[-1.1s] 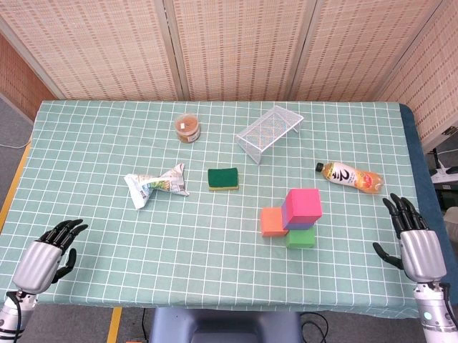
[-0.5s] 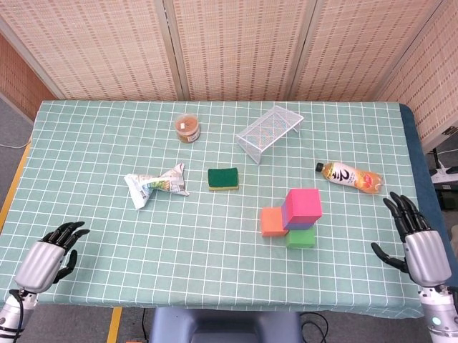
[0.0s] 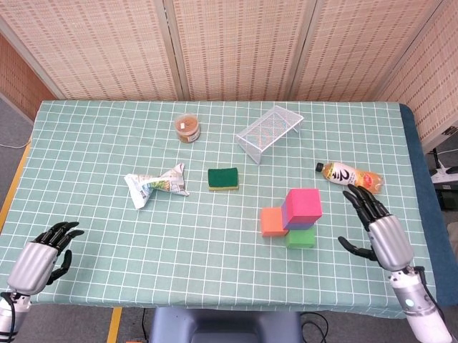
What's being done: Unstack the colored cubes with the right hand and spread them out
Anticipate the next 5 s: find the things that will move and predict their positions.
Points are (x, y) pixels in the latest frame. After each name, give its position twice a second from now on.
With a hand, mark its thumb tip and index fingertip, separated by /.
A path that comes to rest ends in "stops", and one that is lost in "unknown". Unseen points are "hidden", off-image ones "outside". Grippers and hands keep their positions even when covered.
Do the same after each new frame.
pink cube: (303, 206) (303, 206) (306, 204) (371, 222) (371, 234) (398, 228) stops
purple cube: (297, 214) (297, 214) (297, 214) (297, 214) (297, 214) (297, 214) (303, 212) (325, 213) (363, 239) (359, 248) (359, 248)
right robot hand: (339, 238)/(343, 192) (302, 223)/(298, 177) (298, 219)/(296, 184) (363, 234)/(364, 200) (366, 249)/(362, 204) (325, 245)/(318, 200) (307, 233)/(302, 193) (327, 230)/(325, 196) (364, 255)/(357, 218) (349, 259)/(338, 213) (331, 250)/(322, 206)

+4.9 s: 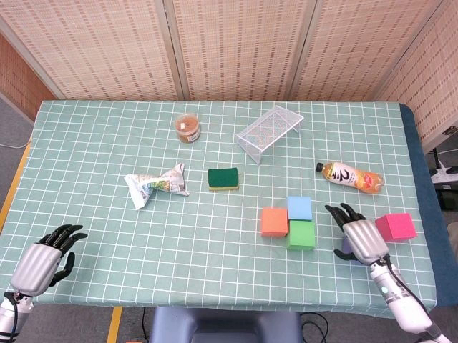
green cube: (301, 234) (301, 234) (295, 237) (295, 239) (306, 229) (347, 199) (352, 196) (345, 204) stops
light blue cube: (299, 210) (299, 210) (287, 212) (284, 214) (286, 208) (286, 208) (286, 208) (286, 208) (288, 208) (298, 215) (311, 226)
orange cube: (273, 222) (273, 222) (263, 224) stops
right robot hand: (335, 251)/(326, 207) (316, 245)/(306, 203) (309, 257)/(294, 213) (306, 255)/(293, 212) (314, 245)/(306, 212) (345, 220)/(347, 184) (328, 230)/(323, 186) (301, 236)/(287, 195) (295, 225)/(284, 191) (301, 226)/(294, 199) (313, 238)/(307, 210)

